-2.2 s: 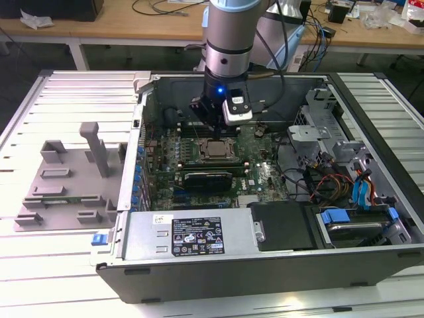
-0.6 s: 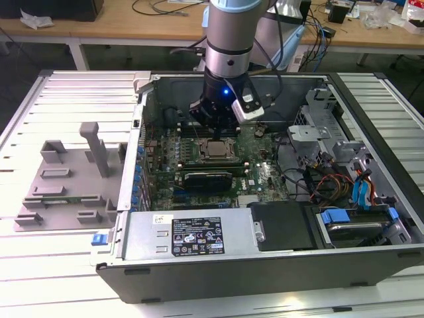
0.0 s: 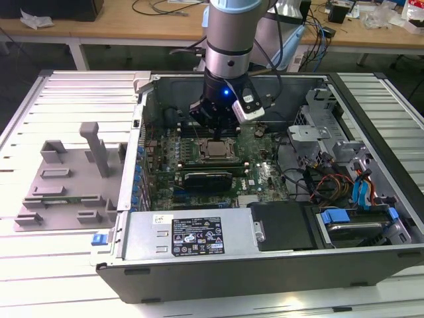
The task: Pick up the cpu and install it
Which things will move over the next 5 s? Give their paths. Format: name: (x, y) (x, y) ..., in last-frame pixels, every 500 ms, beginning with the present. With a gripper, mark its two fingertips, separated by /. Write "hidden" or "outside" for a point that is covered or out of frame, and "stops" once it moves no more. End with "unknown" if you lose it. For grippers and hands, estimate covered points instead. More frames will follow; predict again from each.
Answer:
gripper: (217, 140)/(216, 140) (218, 141)/(217, 141) (218, 141)/(217, 141) (217, 142)/(217, 142) (219, 145)/(218, 145) (220, 147)/(220, 147) (218, 148)/(217, 148) (213, 149)/(213, 149) (209, 150)/(209, 150) (206, 150)/(206, 150) (205, 150)/(205, 150)

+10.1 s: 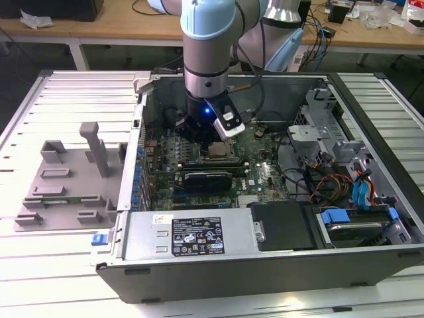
gripper: (205, 152)/(205, 152) (205, 153)/(205, 153) (205, 151)/(205, 151) (206, 146)/(205, 146) (207, 143)/(206, 143) (216, 143)/(216, 143) (221, 143)/(221, 143) (221, 141)/(221, 141) stops

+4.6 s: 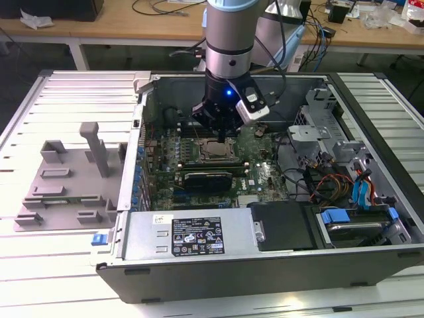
gripper: (221, 141)/(221, 141) (222, 136)/(221, 136) (222, 132)/(222, 132) (223, 125)/(223, 125) (217, 125)/(216, 125) (201, 126)/(200, 126) (193, 126)/(193, 126) (192, 124)/(192, 124) (189, 126)/(188, 127) (186, 126)/(186, 126) (184, 120)/(184, 120)

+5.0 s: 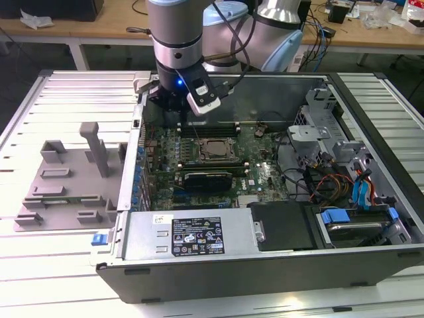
metal CPU socket lever: (196, 133) (196, 133) (196, 133) (200, 131) (210, 132) stops
gripper: (184, 120)/(184, 120) (184, 119)/(184, 119) (187, 122)/(187, 122) (194, 122)/(193, 122) (200, 122)/(200, 122) (202, 123)/(201, 123) (203, 124)/(203, 124) (205, 126)/(205, 126) (212, 129)/(211, 129) stops

